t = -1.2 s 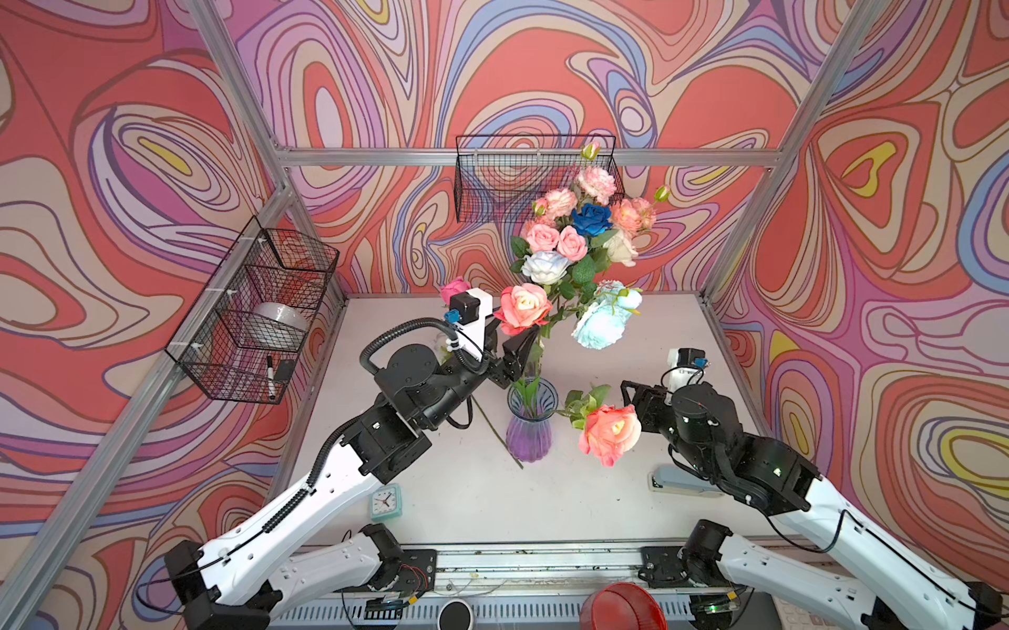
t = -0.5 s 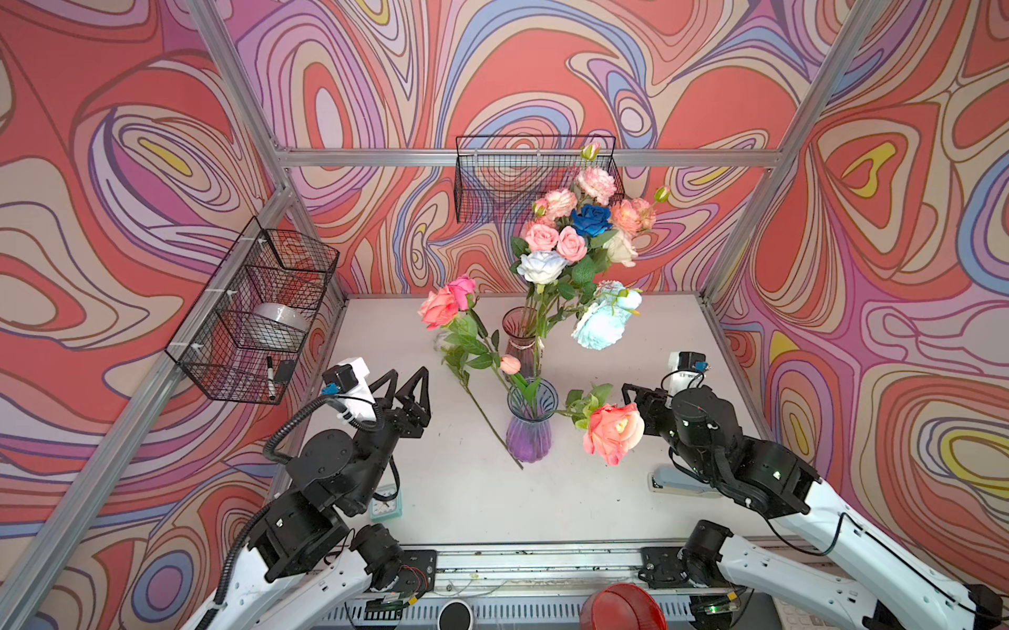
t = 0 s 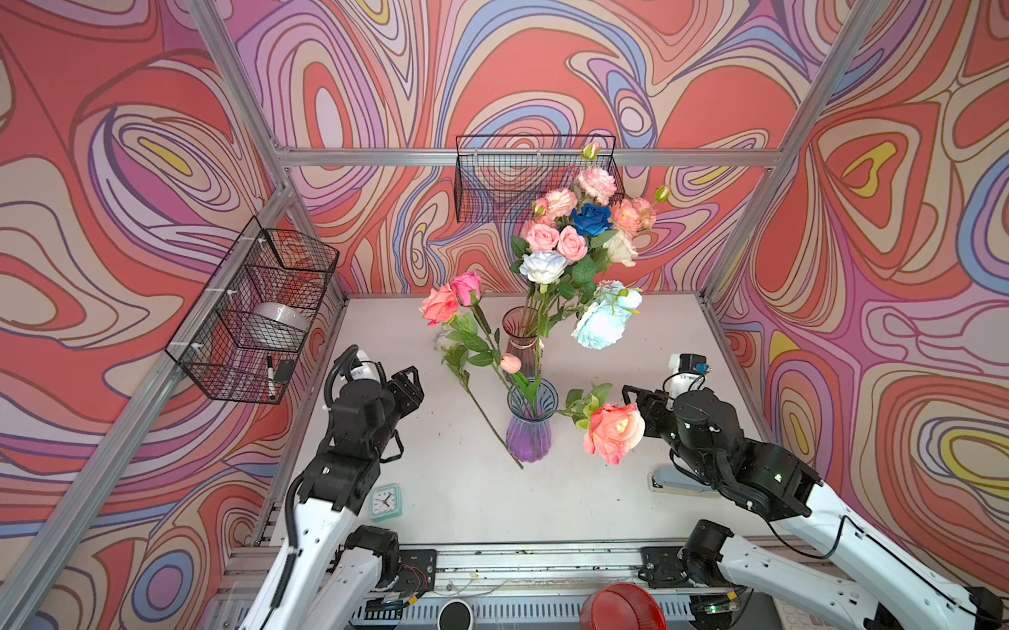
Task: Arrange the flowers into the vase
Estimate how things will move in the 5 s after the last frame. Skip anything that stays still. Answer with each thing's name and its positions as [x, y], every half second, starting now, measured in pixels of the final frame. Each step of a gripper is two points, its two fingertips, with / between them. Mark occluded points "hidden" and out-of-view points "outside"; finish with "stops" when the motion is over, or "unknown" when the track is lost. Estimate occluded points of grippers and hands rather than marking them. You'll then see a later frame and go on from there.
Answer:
white rose with long stem: [468, 381] [468, 381] [468, 381] [463, 383] [436, 391] [396, 381] [418, 348] [456, 310] [493, 286] [532, 313] [537, 357]
robot's left gripper: [396, 382]/[415, 369] [437, 369]/[452, 354] [455, 371]/[472, 361] [458, 381]/[462, 379] [428, 381]/[430, 381] [389, 372]/[390, 372] [364, 335]/[365, 335] [434, 285]/[435, 285] [496, 276]/[497, 277] [529, 312]/[531, 312] [529, 345]/[539, 350]
robot's right gripper: [625, 388]/[653, 392] [630, 389]/[659, 394] [639, 393]/[668, 398] [643, 396]/[673, 401] [644, 396]/[674, 401] [640, 394]/[670, 400] [640, 383]/[670, 389] [638, 379]/[668, 385] [644, 377]/[674, 383] stops

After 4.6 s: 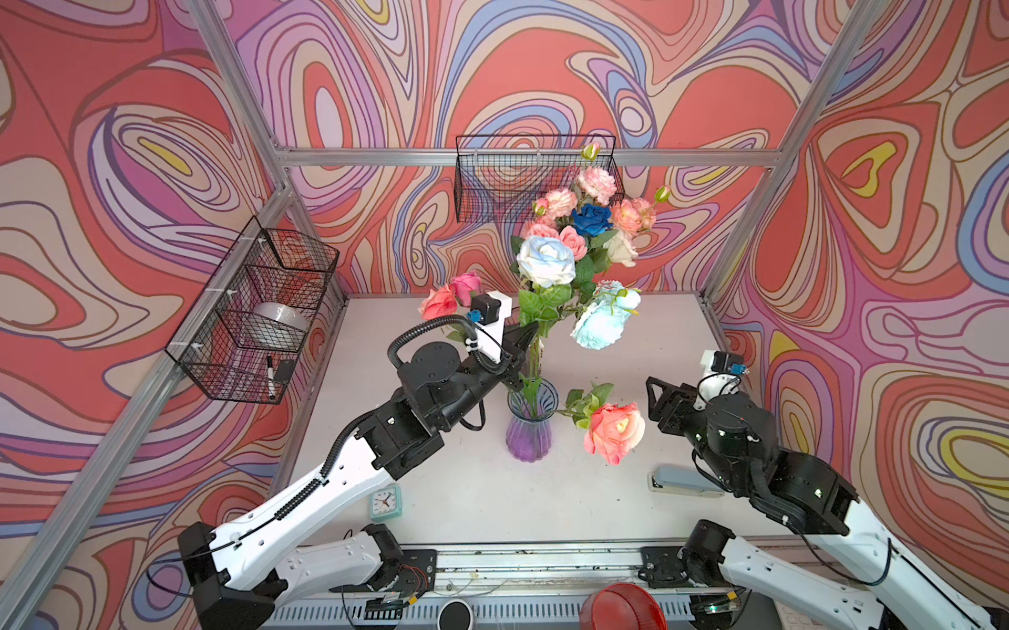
white rose with long stem: [539, 318] [536, 367] stops
robot's left gripper: [534, 322]/[536, 323] [524, 343]/[544, 354] [475, 297]/[525, 322] [340, 296]/[391, 280] [378, 361]/[418, 348] [374, 396]/[414, 390] [375, 385]/[413, 379] stops
robot's right gripper: [649, 380]/[679, 386] [649, 381]/[680, 387] [648, 381]/[679, 388] [637, 385]/[667, 390] [641, 387]/[674, 394] [643, 388]/[677, 394] [642, 382]/[684, 393] [637, 375]/[682, 386] [658, 362]/[699, 373] [643, 371]/[679, 377] [641, 366]/[677, 371]

